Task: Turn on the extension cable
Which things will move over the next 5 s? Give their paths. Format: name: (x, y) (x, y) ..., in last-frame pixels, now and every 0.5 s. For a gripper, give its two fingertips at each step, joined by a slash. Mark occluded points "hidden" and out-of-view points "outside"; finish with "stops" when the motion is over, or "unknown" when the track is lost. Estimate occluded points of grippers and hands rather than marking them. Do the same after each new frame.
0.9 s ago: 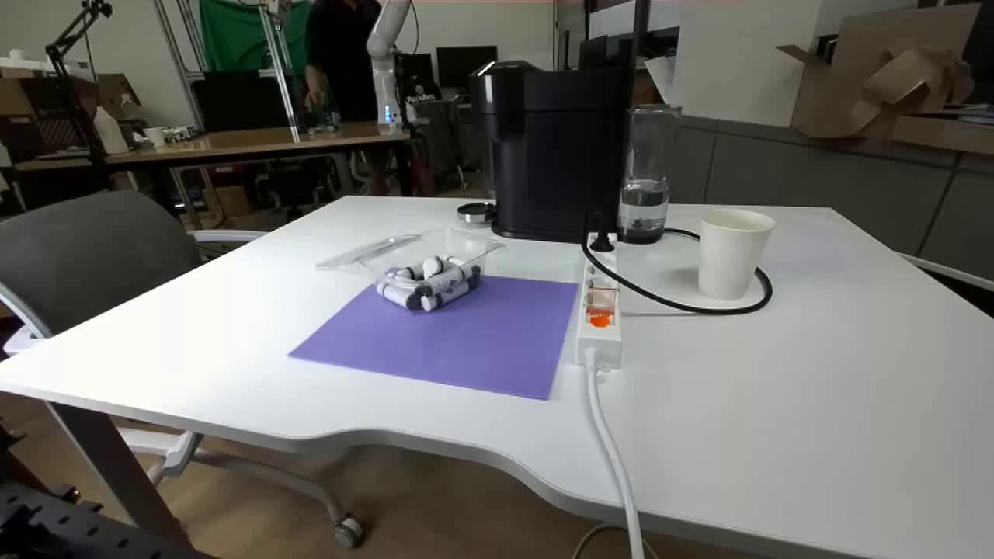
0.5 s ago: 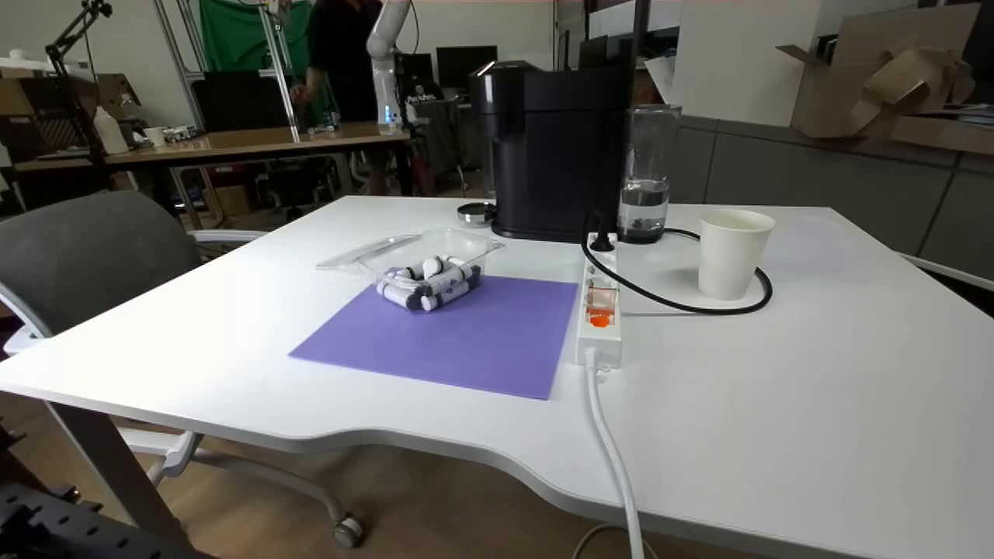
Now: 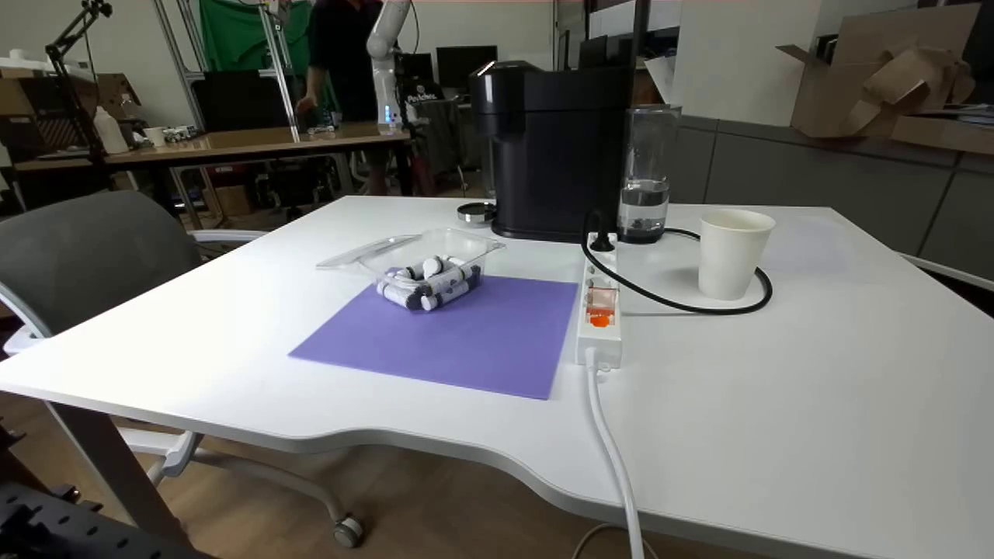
black Robotiq gripper: outside outside (554, 93)/(644, 83) (565, 164)/(614, 159) (576, 234)/(584, 234) (577, 246)/(584, 246) (584, 283)/(592, 283) (592, 302)/(599, 302) (597, 316)/(605, 316) stops

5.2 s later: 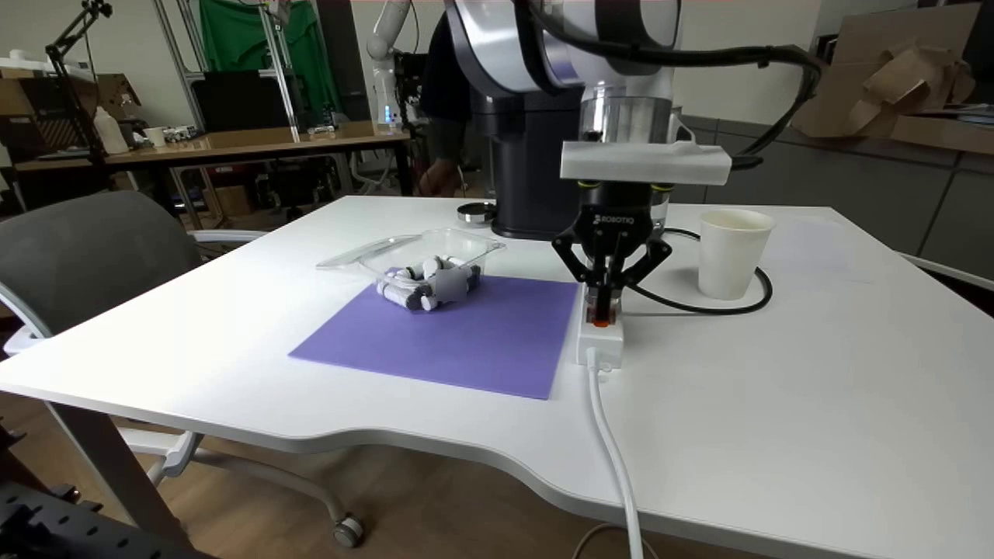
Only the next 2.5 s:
black Robotiq gripper: (598, 323)/(606, 323) (603, 322)/(610, 322) (607, 320)/(615, 320) (601, 298)/(619, 296) (588, 261)/(622, 256) (581, 241)/(624, 234)

